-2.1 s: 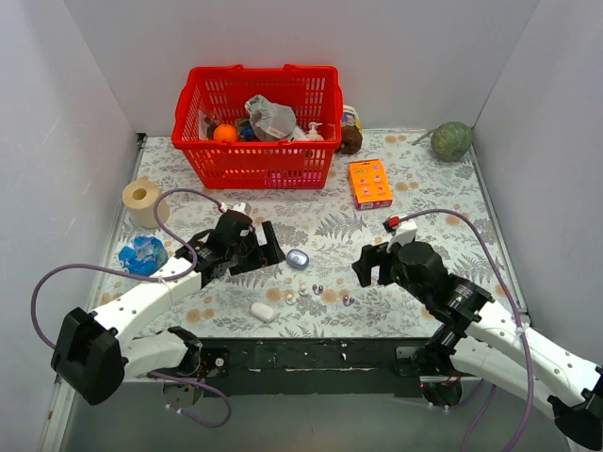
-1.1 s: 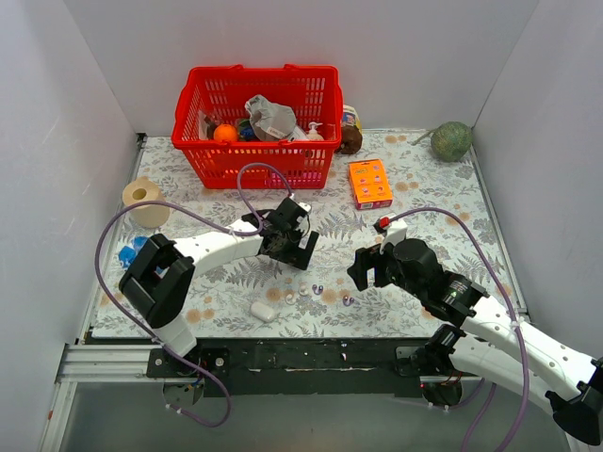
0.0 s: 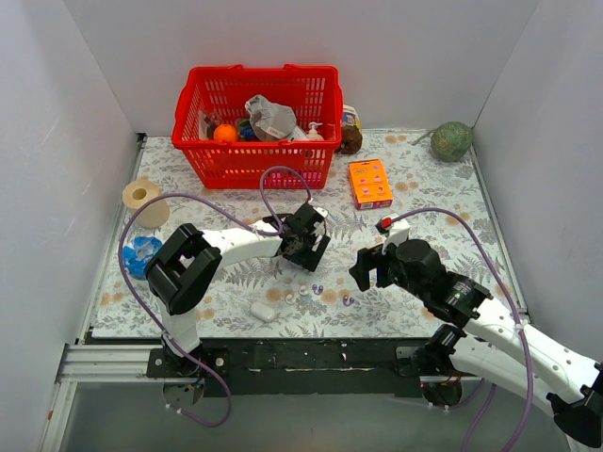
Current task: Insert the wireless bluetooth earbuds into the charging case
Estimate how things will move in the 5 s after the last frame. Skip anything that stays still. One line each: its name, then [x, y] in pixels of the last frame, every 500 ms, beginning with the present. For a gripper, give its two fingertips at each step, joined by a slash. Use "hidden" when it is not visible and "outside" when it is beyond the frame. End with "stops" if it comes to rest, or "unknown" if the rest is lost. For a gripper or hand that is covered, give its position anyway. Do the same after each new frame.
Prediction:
purple charging case: hidden hidden hidden hidden [293, 247] [296, 249] [302, 252] stops
robot's left gripper: [287, 253]/[311, 265] [285, 254]/[310, 266] [284, 254]/[311, 266] [287, 257]/[307, 265] [283, 252]/[303, 261] [296, 236]/[311, 255] [302, 241]/[315, 263] stops
robot's right gripper: [351, 269]/[377, 257] [351, 269]/[377, 257] [351, 269]/[377, 257] [351, 269]/[377, 257] [348, 253]/[376, 241] [321, 236]/[347, 219] [302, 249]/[326, 232] [300, 251]/[322, 238] [305, 248]/[326, 237] [314, 246]/[338, 236] [301, 254]/[323, 240]

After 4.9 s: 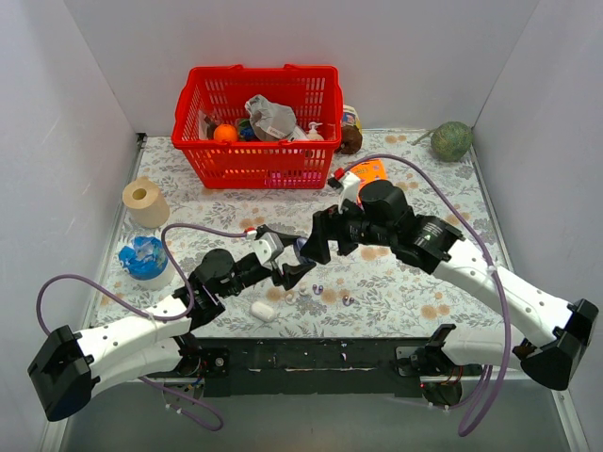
purple charging case: [303, 250] [303, 250] [305, 248] [306, 248] [306, 248] [307, 248] [311, 246] [314, 243] [313, 243] [308, 244] [305, 244]
robot's right gripper: [301, 250]/[324, 235] [304, 254]/[326, 242] [311, 246]/[333, 236] [313, 245]/[331, 236] [310, 247]/[322, 241] [310, 241]/[318, 236] [313, 241]/[318, 238] [321, 232]/[325, 229] [318, 234]/[325, 230] [313, 236]/[321, 232] [313, 236]/[313, 236]

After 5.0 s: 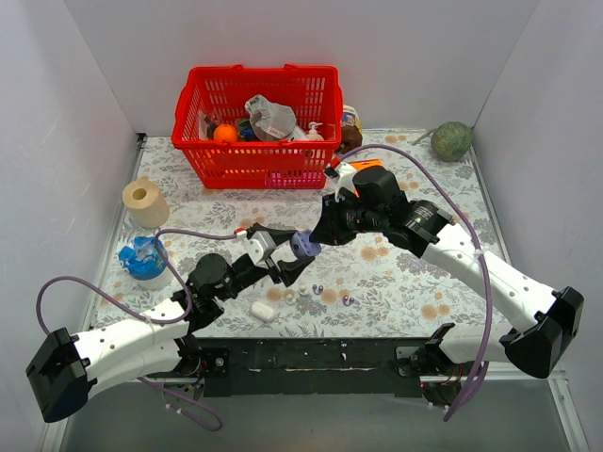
purple charging case: [305, 244] [303, 247] [299, 243] [298, 243] [300, 241] [303, 239] [312, 217] [332, 244] [323, 252] [319, 257] [321, 258]
robot's left gripper: [298, 233]/[313, 254] [297, 237]/[313, 257] [291, 233]/[308, 254] [291, 232]/[307, 253] [292, 232]/[307, 254] [293, 233]/[309, 255] [287, 227]/[312, 253] [312, 248]/[324, 279] [321, 260]/[328, 287] [323, 256]/[328, 274] [325, 261]/[328, 274]
robot's right gripper: [312, 236]/[314, 235] [317, 227]/[317, 227] [316, 233]/[331, 228] [303, 234]/[315, 230] [303, 235]/[309, 233] [306, 241]/[306, 241] [319, 209]/[319, 209] [339, 231]/[339, 231] [328, 239]/[328, 239] [322, 247]/[322, 247] [322, 247]/[322, 247]

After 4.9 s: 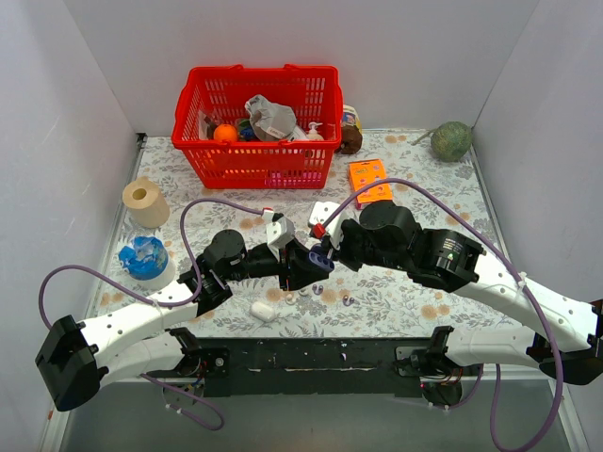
purple charging case: [321, 258] [321, 258] [318, 259] [295, 260] [278, 263] [276, 265] [275, 267] stops
robot's left gripper: [325, 262]/[328, 273] [326, 264]/[328, 273] [326, 264]/[328, 273] [306, 261]/[309, 270] [284, 268]/[286, 277] [288, 270]/[290, 279] [287, 272]/[289, 280] [287, 273]/[289, 282] stops
robot's right gripper: [322, 247]/[322, 247] [322, 247]/[322, 247] [318, 254]/[324, 240] [333, 216]/[348, 205] [350, 287]/[362, 280] [345, 301]/[355, 293] [346, 299]/[353, 294] [357, 303]/[357, 303] [348, 302]/[348, 302] [339, 299]/[346, 295] [334, 298]/[344, 292]

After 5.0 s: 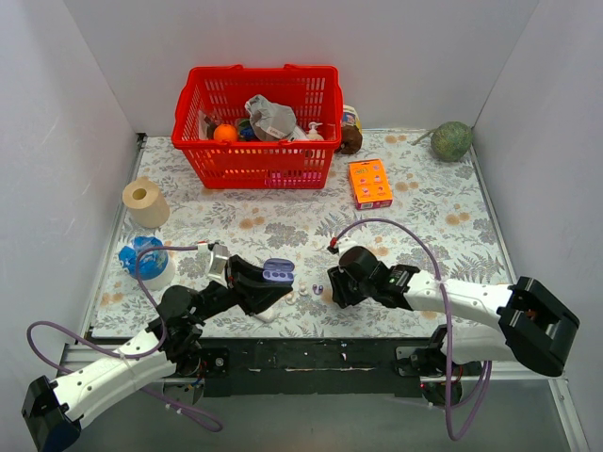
purple charging case: [278, 270] [277, 270] [279, 271] [280, 270] [279, 271] [278, 271] [279, 272] [288, 258] [302, 236] [310, 236] [317, 244]
purple earbud: hidden hidden [342, 306] [342, 307] [342, 307] [342, 307] [342, 305] [334, 288] [321, 260] [320, 248] [324, 244]
robot's left gripper: [289, 277]/[291, 285] [288, 277]/[290, 285] [289, 277]/[292, 285] [290, 277]/[292, 285] [290, 277]/[292, 285] [289, 278]/[291, 286] [289, 278]/[291, 286] [292, 264]/[297, 272] [308, 234]/[314, 243] [317, 233]/[322, 243] [322, 247]/[327, 255]
robot's right gripper: [334, 298]/[344, 292] [335, 298]/[345, 293] [337, 297]/[339, 296] [331, 290]/[342, 285] [345, 309]/[355, 305] [343, 306]/[352, 302] [344, 304]/[347, 302] [333, 281]/[336, 280] [321, 251]/[324, 249] [329, 243]/[332, 242] [327, 243]/[329, 242]

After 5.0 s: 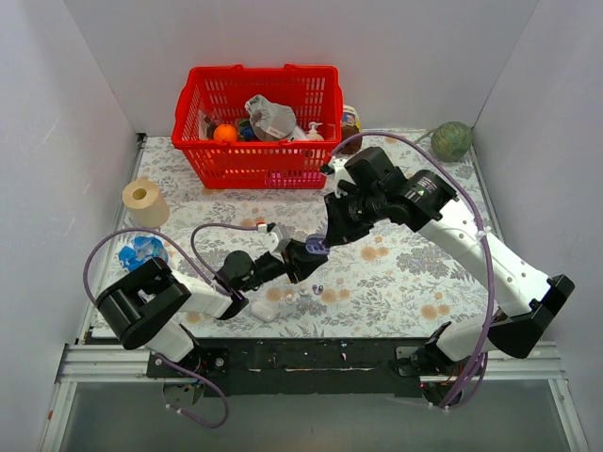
purple charging case: [318, 245] [322, 245] [328, 245] [332, 246] [332, 247] [333, 247] [334, 248] [313, 240] [292, 251] [303, 260] [309, 264]
purple earbud: [324, 244] [329, 240] hidden hidden hidden hidden [340, 247] [320, 239] [300, 251] [311, 262] hidden
robot's left gripper: [322, 249]/[327, 257] [328, 251]/[332, 257] [335, 248]/[339, 255] [338, 252]/[342, 259] [340, 253]/[343, 261] [340, 254]/[343, 262] [340, 255]/[344, 262] [330, 248]/[332, 255] [302, 263]/[300, 275] [312, 272]/[311, 280] [318, 273]/[318, 281]
robot's right gripper: [327, 242]/[329, 241] [332, 238]/[335, 237] [334, 244]/[336, 244] [337, 249]/[340, 248] [339, 246]/[342, 246] [336, 246]/[345, 245] [336, 239]/[348, 237] [337, 227]/[344, 221] [340, 253]/[347, 239] [332, 252]/[341, 231] [320, 263]/[328, 243]

